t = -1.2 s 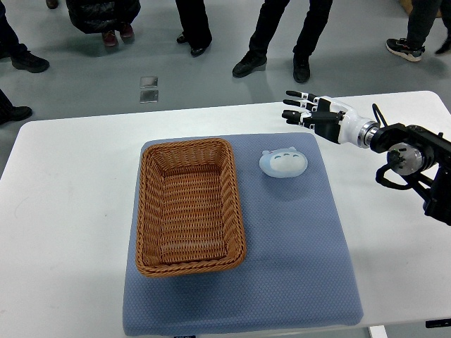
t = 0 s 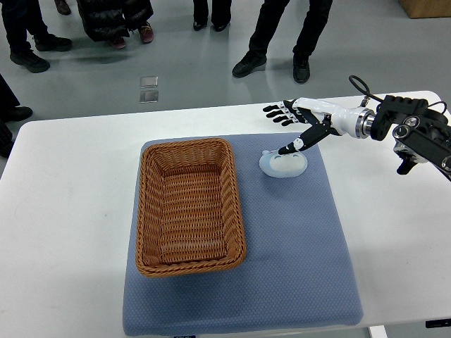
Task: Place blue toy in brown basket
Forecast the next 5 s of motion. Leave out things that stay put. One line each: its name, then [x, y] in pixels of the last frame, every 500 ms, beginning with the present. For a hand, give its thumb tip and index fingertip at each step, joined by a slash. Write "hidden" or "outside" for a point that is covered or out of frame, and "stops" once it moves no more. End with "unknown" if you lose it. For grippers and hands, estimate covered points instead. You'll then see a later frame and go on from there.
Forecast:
light blue plush toy: [283, 163] [283, 163] [283, 163] [283, 163] [257, 163] [219, 162] [184, 163] [180, 183] [177, 202] [177, 208] [176, 206]
white and black robot hand: [279, 151]/[264, 110] [282, 164]/[261, 125] [286, 175]/[261, 139] [283, 174]/[266, 149] [256, 172]/[241, 151] [219, 169]/[203, 148] [185, 168]/[169, 147] [191, 182]/[170, 156] [196, 196]/[171, 165] [230, 161]/[208, 134] [274, 117]/[258, 93]

